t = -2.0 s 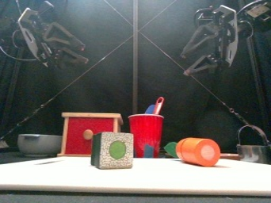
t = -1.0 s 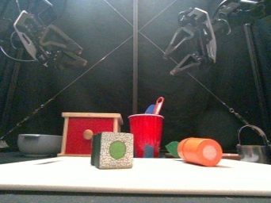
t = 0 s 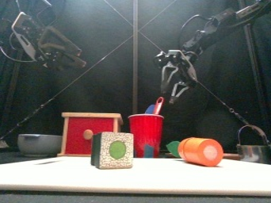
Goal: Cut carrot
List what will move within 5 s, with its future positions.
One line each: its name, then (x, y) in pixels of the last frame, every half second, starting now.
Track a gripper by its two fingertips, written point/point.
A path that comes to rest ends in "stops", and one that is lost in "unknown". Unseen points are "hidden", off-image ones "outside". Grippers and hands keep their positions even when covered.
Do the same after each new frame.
red plastic knife: (152, 126) (152, 126) (154, 116) (157, 106) (162, 85) (161, 66) (158, 63) (159, 74) (157, 77) (156, 75) (156, 75)
left gripper: (80, 53)/(85, 64) (77, 59)/(82, 70) (76, 59)/(81, 71) (76, 60)/(81, 71) (80, 58)/(84, 69) (97, 63)/(100, 74) (123, 68)/(124, 79) (134, 66)/(134, 79) (137, 73)/(136, 84) (139, 79)/(136, 87) (139, 87)/(138, 89)
right gripper: (163, 92)/(171, 103) (154, 107)/(163, 114) (158, 97)/(164, 102) (162, 87)/(165, 89) (172, 66)/(174, 67) (181, 50)/(183, 52) (181, 46)/(183, 48) (182, 54)/(184, 56) (180, 56)/(182, 58) stops

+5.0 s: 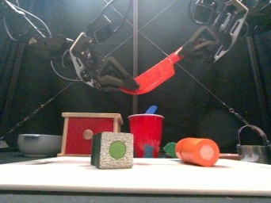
red plastic knife: (156, 75) (167, 85) (179, 96) (191, 107) (204, 118) (203, 124) (201, 129) (199, 136) (196, 143) (195, 147) (196, 145)
orange cylindrical toy carrot piece: (200, 152) (200, 152) (200, 152) (200, 152) (200, 152) (199, 152) (197, 152) (204, 152) (212, 152) (221, 152) (230, 152)
left gripper: (139, 87)/(138, 89) (137, 92)/(135, 94) (146, 101)/(144, 103) (155, 110)/(153, 112) (163, 120)/(161, 121) (162, 126)/(160, 127) (161, 132)/(159, 133) (158, 138)/(156, 140) (155, 145)/(153, 146) (153, 148)/(151, 150) (153, 146)/(151, 147)
right gripper: (179, 54)/(181, 56) (193, 76)/(194, 77) (208, 91)/(208, 91) (224, 106)/(221, 105) (239, 122)/(235, 119) (239, 127)/(235, 125) (239, 132)/(235, 130) (239, 139)/(235, 137) (239, 146)/(235, 143) (239, 150)/(235, 146) (240, 147)/(235, 145)

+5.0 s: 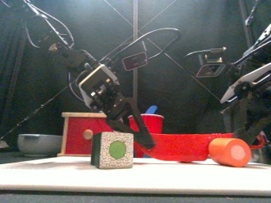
red plastic knife: (196, 145) (199, 139) (196, 101) (198, 91) (200, 81) (221, 84) (248, 91) (258, 115) (262, 133) (263, 145) (263, 160)
left gripper: (153, 146)/(151, 147) (155, 138)/(153, 139) (158, 99)/(156, 101) (160, 94)/(158, 96) (162, 89)/(160, 91) (161, 86)/(159, 89) (160, 83)/(158, 87) (155, 85)/(152, 89) (146, 83)/(144, 87) (136, 73)/(134, 76) (125, 58)/(123, 62)
right gripper: (240, 147)/(235, 145) (240, 141)/(235, 138) (234, 108)/(230, 107) (232, 93)/(229, 92) (230, 78)/(228, 76) (246, 71)/(245, 70) (267, 65)/(266, 67) (269, 88)/(269, 90) (269, 115)/(269, 118) (257, 105)/(257, 116) (234, 71)/(234, 95)

